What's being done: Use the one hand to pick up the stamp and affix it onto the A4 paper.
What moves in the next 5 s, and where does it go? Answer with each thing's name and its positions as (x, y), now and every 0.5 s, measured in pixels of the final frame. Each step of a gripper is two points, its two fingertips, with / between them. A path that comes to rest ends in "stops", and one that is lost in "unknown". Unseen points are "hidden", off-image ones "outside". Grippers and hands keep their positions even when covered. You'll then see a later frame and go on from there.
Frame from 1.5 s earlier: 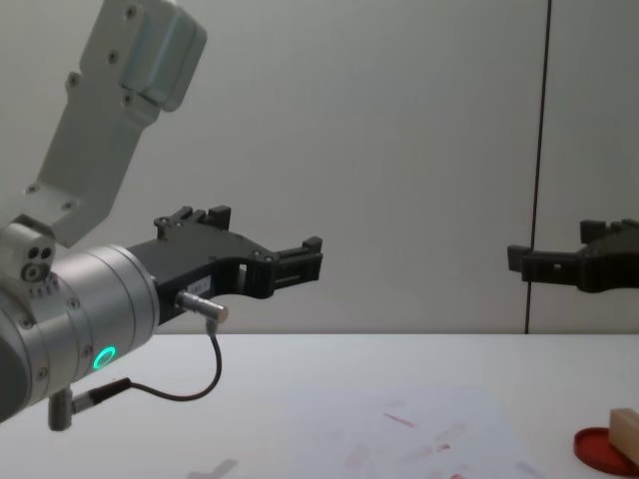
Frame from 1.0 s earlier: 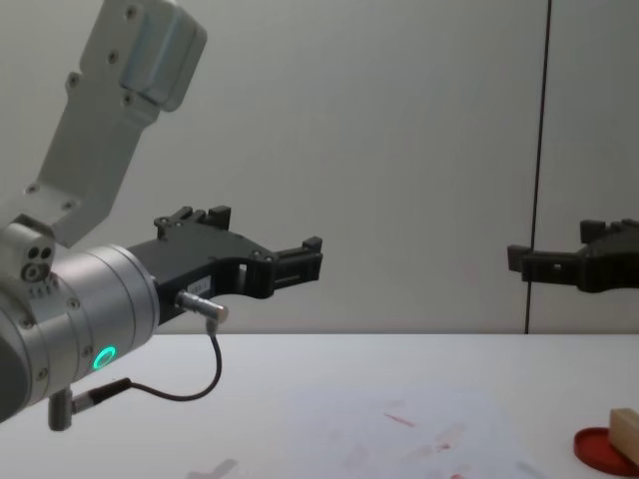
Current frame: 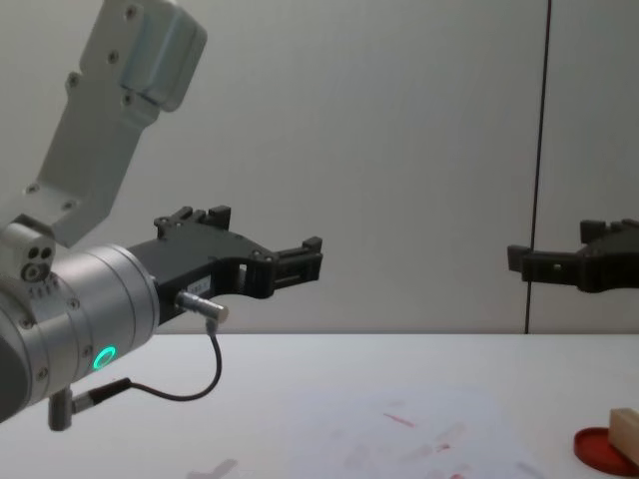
robot's right gripper: (509, 258)/(577, 232) (509, 258)/(577, 232) (514, 270)/(581, 245) (538, 331)/(606, 306) (585, 384)/outside (613, 395)/outside (623, 403)/outside (615, 409)/outside (602, 422)/outside (598, 431)/outside (596, 436)/outside

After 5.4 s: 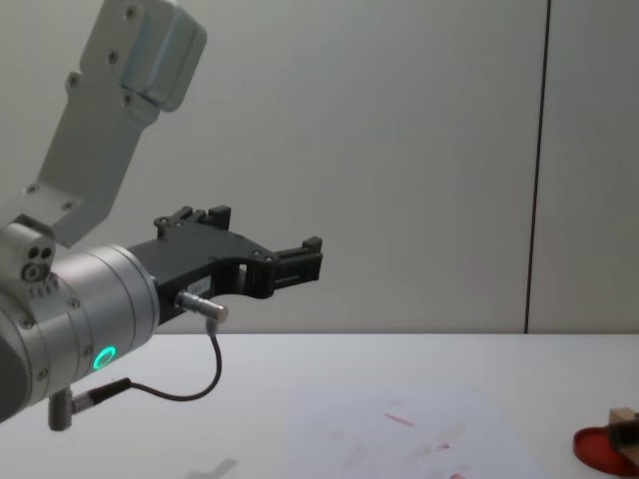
wooden block stamp: (631, 437) (634, 436) (633, 429) (625, 419) (622, 430) (622, 433) (619, 417) (600, 385) (552, 366) (498, 368) (452, 376)
robot's right gripper: (609, 436)/outside (624, 435)/outside (622, 429)/outside (610, 414)/(628, 411) (607, 430)/(625, 427) (609, 439)/(627, 436) (605, 420)/(623, 417) (587, 382)/(604, 378) (539, 364)/(554, 359) (482, 363)/(495, 357) (436, 380)/(446, 372)

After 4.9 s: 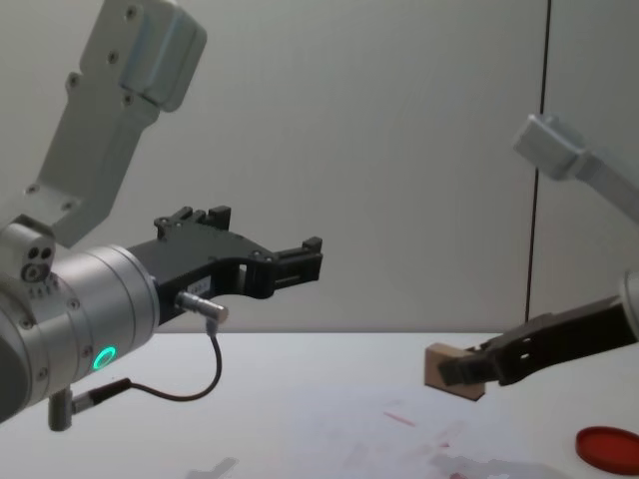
wooden block stamp: (455, 372) (440, 392) (425, 411) (410, 431) (404, 447) (402, 459) (403, 467) (406, 472) (409, 474) (412, 475) (411, 463)
robot's right gripper: (443, 375)/(453, 367) (420, 400)/(429, 390) (407, 414)/(416, 403) (398, 437)/(407, 426) (393, 454)/(401, 443) (389, 464)/(398, 453) (391, 476)/(400, 465) outside/(406, 471) outside/(412, 477) outside outside

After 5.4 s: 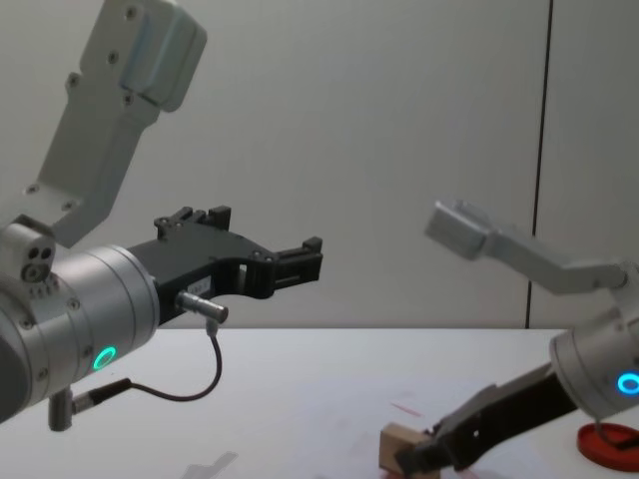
wooden block stamp: (409, 453) (437, 427) (465, 400) (533, 390) (580, 382) (597, 387) (608, 393) (614, 402) (614, 415) (614, 428) (614, 433)
robot's right gripper: (400, 464)/(409, 453) (402, 419)/(412, 410) (445, 403)/(456, 395) (519, 396)/(532, 389) (571, 385)/(585, 380) (588, 389)/(603, 385) (595, 390)/(610, 386) (604, 409)/(620, 405) (606, 417)/(622, 413) (606, 418)/(622, 414) (588, 424)/(636, 411)

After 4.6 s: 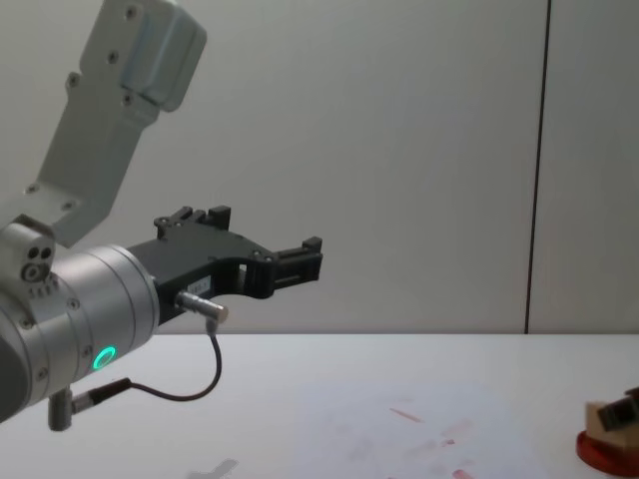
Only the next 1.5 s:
robot's right gripper: (603, 419)/(624, 413) (585, 424)/(637, 410) (565, 408)/(631, 389) (518, 357)/(577, 337)

